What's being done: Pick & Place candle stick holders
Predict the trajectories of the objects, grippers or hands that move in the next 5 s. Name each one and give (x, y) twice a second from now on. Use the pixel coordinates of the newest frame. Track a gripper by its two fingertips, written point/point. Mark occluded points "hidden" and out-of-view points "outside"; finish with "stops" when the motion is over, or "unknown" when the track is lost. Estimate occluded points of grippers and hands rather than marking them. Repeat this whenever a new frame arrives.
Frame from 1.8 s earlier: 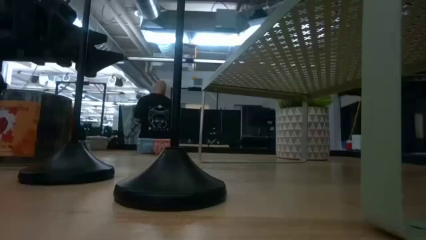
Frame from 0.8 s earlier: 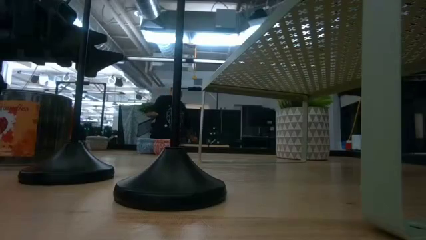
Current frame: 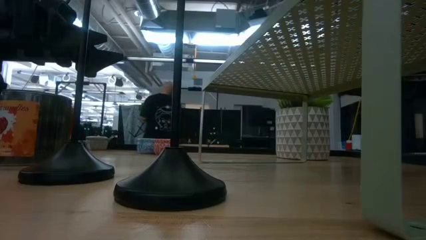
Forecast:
robot's right gripper: (338, 91)/(336, 91) (339, 78)/(337, 79) (340, 21)/(338, 22) (301, 9)/(299, 11) outside outside outside outside outside outside outside

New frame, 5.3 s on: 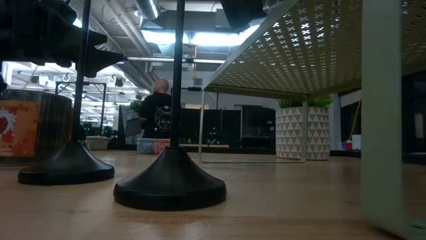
black candlestick holder: (172, 140) (172, 140) (172, 140) (172, 140) (172, 140) (188, 131) (190, 68) (197, 7) (240, 8) hidden hidden

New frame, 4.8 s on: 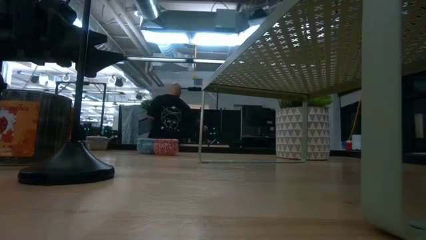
robot's right gripper: outside outside outside outside/(288, 3) outside outside outside outside outside outside outside

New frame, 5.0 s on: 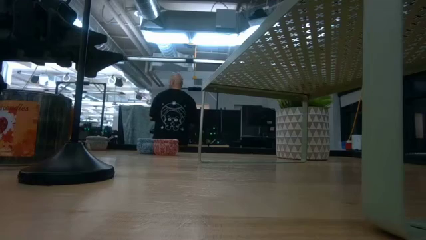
perforated metal shelf riser: (326, 83) (326, 83) (324, 84) (307, 88) (290, 91) (280, 93) stops
robot's right gripper: outside outside outside outside (385, 102)/(385, 102) (363, 57)/(363, 57) outside outside outside outside outside

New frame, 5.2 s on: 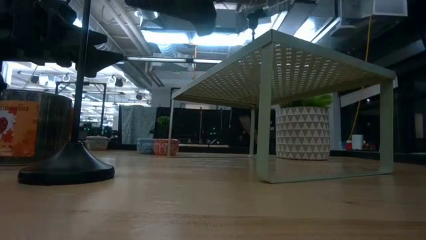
black candlestick holder: (74, 125) (74, 125) (74, 125) (74, 125) (74, 125) (74, 125) (71, 119) (82, 44) hidden hidden hidden
robot's right gripper: outside/(130, 3) outside/(111, 9) outside/(114, 12) outside/(111, 6) outside/(92, 12) outside outside outside outside outside outside

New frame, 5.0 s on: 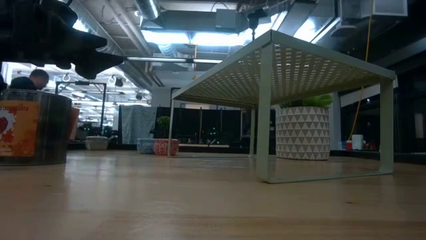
black candlestick holder: hidden hidden (326, 5) (333, 29) (319, 36) (303, 36) (289, 37) (274, 37) (274, 39) (276, 39) (278, 39)
robot's right gripper: outside outside outside outside outside outside outside (268, 7)/(268, 7) (270, 13)/(270, 14) (269, 12)/(271, 16) (278, 1)/(281, 16)

